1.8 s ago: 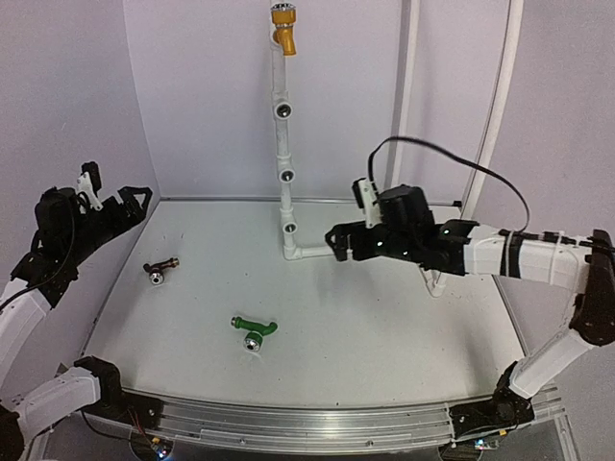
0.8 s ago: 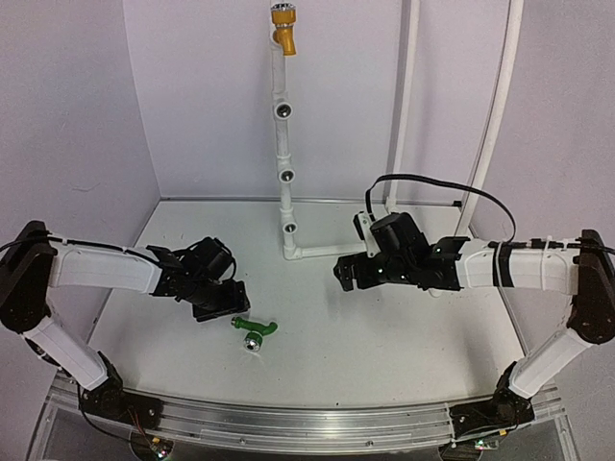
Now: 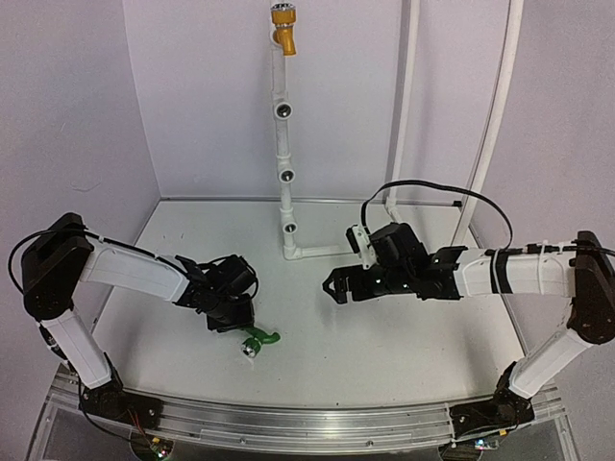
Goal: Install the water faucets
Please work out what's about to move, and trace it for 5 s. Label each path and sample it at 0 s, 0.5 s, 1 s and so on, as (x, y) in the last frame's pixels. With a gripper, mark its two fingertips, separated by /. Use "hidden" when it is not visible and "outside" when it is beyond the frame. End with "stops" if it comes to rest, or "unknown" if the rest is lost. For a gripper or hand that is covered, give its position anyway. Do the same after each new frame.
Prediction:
green faucet: (255, 337) (268, 315) (281, 293) (292, 282) (287, 281) (280, 279) (278, 280) (280, 280) (286, 281) (331, 269) (364, 259)
left gripper: (240, 329)/(247, 324) (256, 302)/(261, 296) (272, 275)/(276, 269) (284, 262)/(288, 256) (276, 265)/(282, 256) (266, 268)/(273, 256) (264, 275)/(272, 261) (266, 279)/(274, 264) (264, 278)/(274, 258) (266, 211)/(270, 199) (279, 152)/(276, 148)
right gripper: (323, 286)/(328, 281) (308, 294)/(316, 288) (293, 303)/(304, 295) (289, 294)/(303, 285) (294, 294)/(311, 282) (300, 297)/(318, 281) (287, 291)/(303, 272) (270, 284)/(281, 267) (276, 281)/(285, 270) (321, 264)/(329, 257) (353, 251)/(362, 246)

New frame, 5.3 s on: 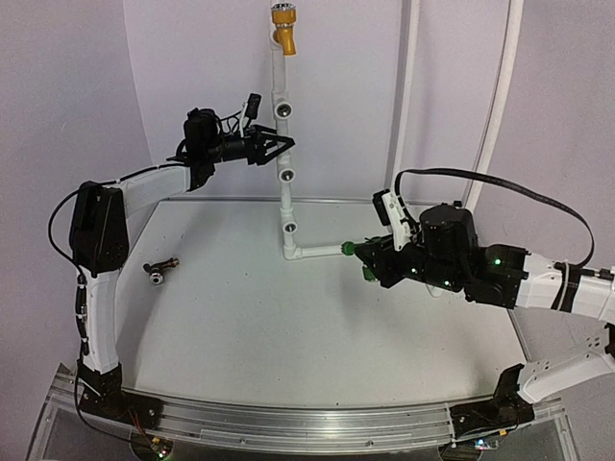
green faucet: (366, 257) (362, 202) (344, 148) (331, 131) (323, 135) (331, 134) stops
white pipe frame with yellow faucet: (370, 144) (372, 144) (380, 147) (377, 147) (379, 147) (387, 148) stops
left gripper: (294, 143)/(290, 138) (302, 144)/(298, 138) (309, 154)/(308, 146) (306, 156)/(304, 147) (308, 159)/(305, 149) (316, 158)/(313, 150) stops
right gripper: (354, 251)/(363, 244) (349, 201)/(358, 190) (334, 152)/(335, 138) (322, 133)/(321, 120) (316, 141)/(312, 128) (323, 140)/(320, 127) (329, 137)/(327, 123) stops

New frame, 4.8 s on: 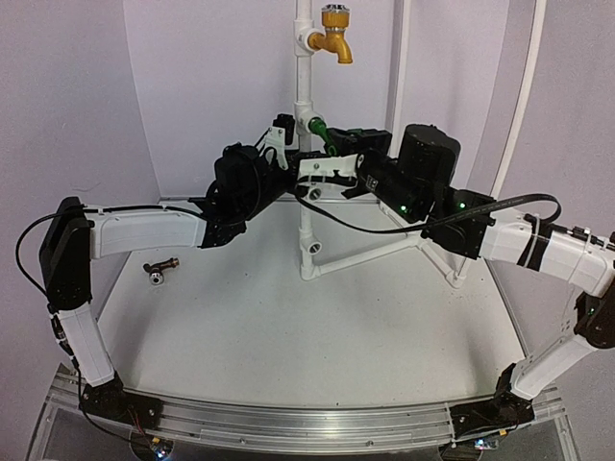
right gripper: (329, 141)/(327, 129) (326, 139)/(328, 126) (323, 137)/(329, 125) (320, 135)/(331, 126) (319, 134)/(332, 125) (321, 128)/(334, 128) (327, 124)/(332, 135) (332, 123)/(334, 136) (337, 121)/(335, 136) (363, 119)/(359, 132) (415, 118)/(411, 126)

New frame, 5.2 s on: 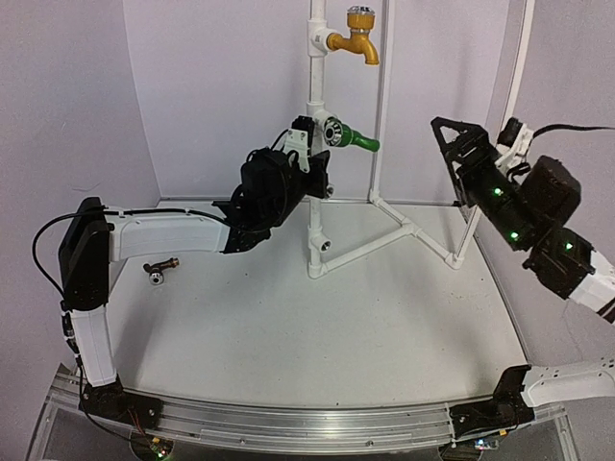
green faucet: (346, 135) (346, 136) (347, 136) (348, 136) (356, 133) (363, 132) (364, 134) (364, 133) (362, 133) (363, 136) (357, 145)
right gripper: (436, 117)/(431, 123) (393, 148)/(396, 126) (356, 168)/(366, 128) (348, 148)/(359, 131) (356, 137)/(362, 137) (370, 125)/(372, 144) (388, 131)/(395, 147) (363, 191)/(388, 137) (360, 192)/(363, 133) (355, 145)/(356, 125) (349, 135)/(361, 132)

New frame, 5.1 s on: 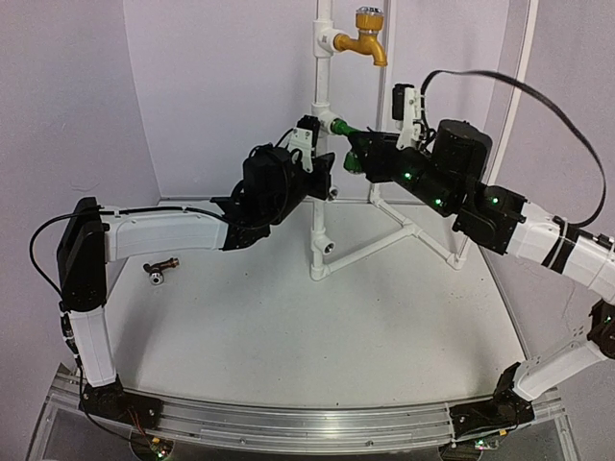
green faucet: (357, 146) (362, 145) (361, 144) (361, 144) (361, 142) (363, 132) (371, 131) (372, 132) (372, 132) (369, 138) (363, 143)
right gripper: (348, 134)/(362, 134) (395, 112)/(392, 146) (385, 130)/(421, 113) (381, 177)/(395, 119) (371, 170)/(376, 127) (360, 149)/(377, 137) (364, 131)/(367, 150) (364, 156)/(364, 138) (363, 188)/(363, 122) (356, 163)/(362, 123) (351, 131)/(361, 133)

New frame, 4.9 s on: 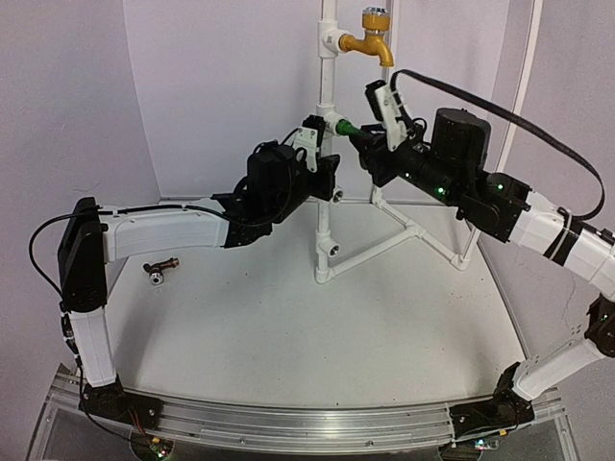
green faucet: (366, 142) (358, 145) (359, 145) (359, 145) (360, 145) (359, 142) (368, 127) (383, 135) stops
left gripper: (339, 158)/(336, 155) (339, 158)/(336, 155) (339, 158)/(336, 155) (339, 158)/(336, 155) (340, 158)/(337, 155) (340, 158)/(337, 155) (341, 159)/(338, 155) (351, 165)/(348, 160) stops
right gripper: (349, 135)/(362, 127) (362, 116)/(367, 139) (409, 80)/(433, 75) (376, 170)/(392, 109) (360, 184)/(362, 120) (355, 144)/(361, 126) (349, 137)/(364, 134) (378, 131)/(387, 148) (384, 155)/(402, 112) (368, 194)/(363, 134) (363, 152)/(367, 126)

